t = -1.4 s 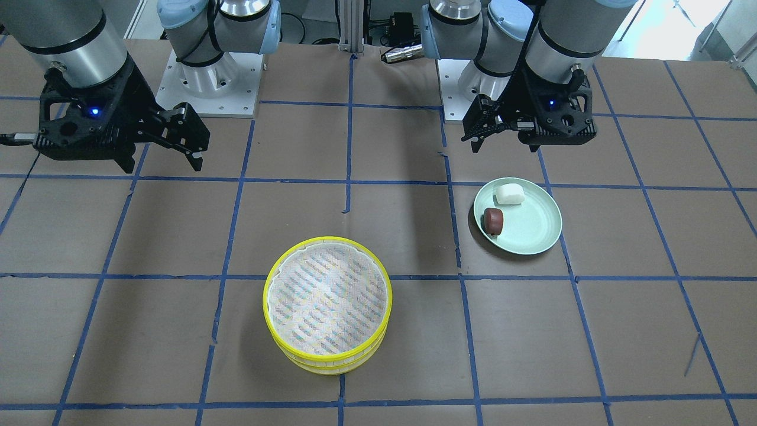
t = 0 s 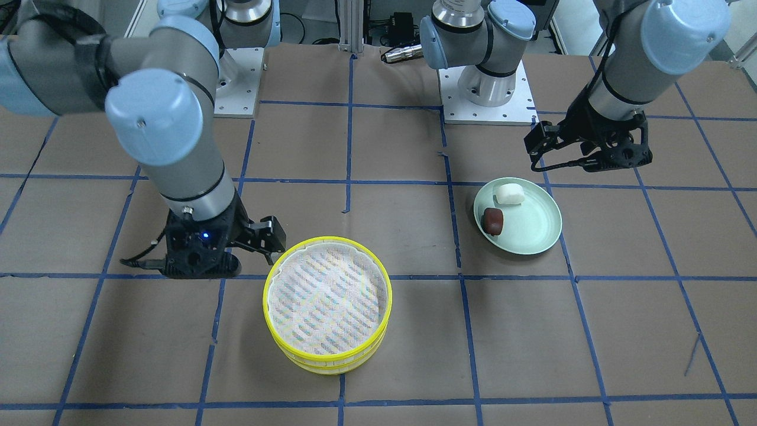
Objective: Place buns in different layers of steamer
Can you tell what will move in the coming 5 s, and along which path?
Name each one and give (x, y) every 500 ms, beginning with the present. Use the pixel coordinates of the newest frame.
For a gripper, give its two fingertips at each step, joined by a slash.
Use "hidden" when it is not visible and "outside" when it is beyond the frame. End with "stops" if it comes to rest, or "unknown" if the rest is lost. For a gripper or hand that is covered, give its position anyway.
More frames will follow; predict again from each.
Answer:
yellow-rimmed steamer layer: (328, 302) (328, 302) (328, 302) (327, 301) (327, 299) (303, 295) (236, 288) (178, 281) (123, 274) (127, 272) (130, 271)
white bun: (510, 194) (510, 194) (510, 194) (510, 194) hidden hidden hidden hidden hidden hidden (574, 195)
robot's left gripper: (578, 151)/(531, 158) (568, 146)/(529, 156) (545, 155)/(508, 164) (544, 174)/(508, 181) (535, 189)/(498, 194) (532, 189)/(496, 194) (530, 187)/(495, 193) (527, 186)/(496, 191) (516, 189)/(506, 191) (535, 194)/(532, 194) (578, 183)/(575, 184)
robot's right gripper: (270, 259)/(215, 261) (290, 293)/(240, 295) (286, 297)/(249, 299) (275, 297)/(261, 297) (268, 294)/(263, 294) (263, 289)/(258, 289) (178, 283)/(172, 283) (77, 281)/(71, 281) (60, 277)/(54, 278) (68, 274)/(62, 275) (68, 274)/(62, 275)

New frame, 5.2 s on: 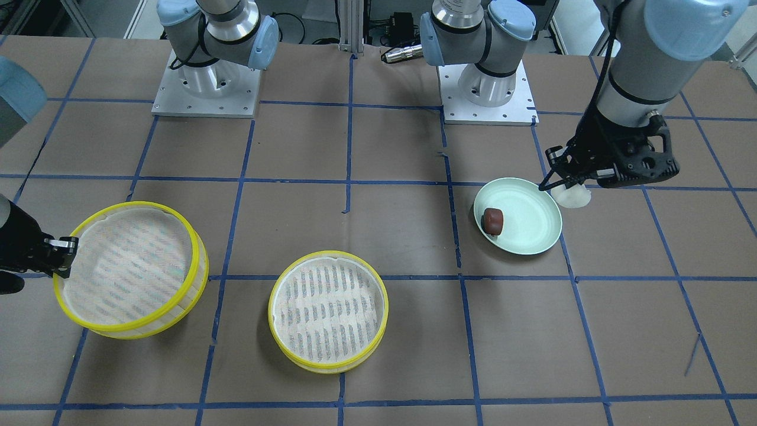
yellow-rimmed steamer layer: (131, 270) (131, 270) (131, 270) (131, 270) (166, 274) (245, 285) (307, 293) (320, 296) (327, 298) stops
white bun: (574, 195) (480, 233) (387, 270) (333, 281) (321, 275) hidden hidden hidden hidden hidden hidden
robot's left gripper: (571, 185)/(568, 186) (484, 234)/(481, 234) (372, 272)/(368, 272) (351, 283)/(332, 281) (431, 276)/(379, 271) (578, 226)/(527, 223) (571, 203)/(529, 201) (534, 223)/(492, 222) (521, 222)/(481, 221) (513, 223)/(477, 222) (502, 225)/(486, 225)
robot's right gripper: (68, 274)/(63, 275) (68, 274)/(63, 275) (69, 274)/(63, 275) (69, 274)/(64, 275) (71, 273)/(65, 273) (161, 275)/(156, 274) (261, 274)/(256, 273) (275, 277)/(271, 275) stops

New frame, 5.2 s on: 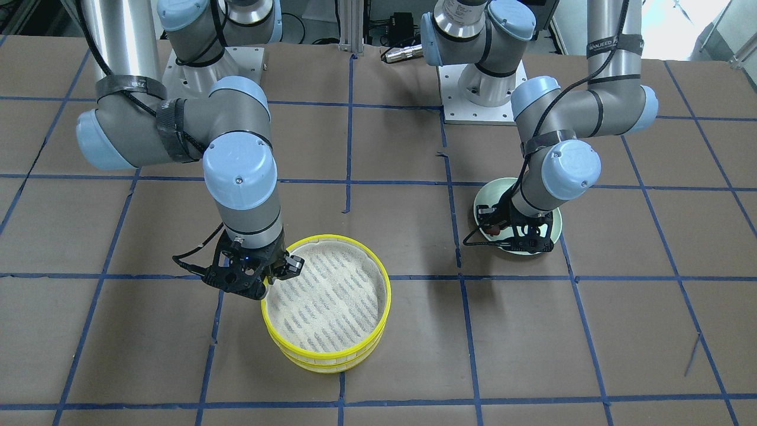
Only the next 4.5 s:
brown bun: (493, 220) (495, 222) (498, 224) (495, 227) (417, 244) (351, 266) (350, 287) (349, 308) (348, 322) (348, 322)
robot's left gripper: (500, 225)/(488, 225) (499, 225)/(497, 225) (513, 219)/(510, 219) (489, 227)/(486, 227) (395, 238)/(392, 238) (338, 275)/(326, 272) (364, 276)/(316, 264) (490, 227)/(438, 219) (546, 146)/(496, 147) (550, 134)/(499, 135)
robot's right gripper: (273, 278)/(268, 277) (281, 280)/(258, 273) (239, 254)/(187, 243) (199, 172)/(140, 169) (210, 129)/(151, 129) (191, 142)/(127, 142) stops

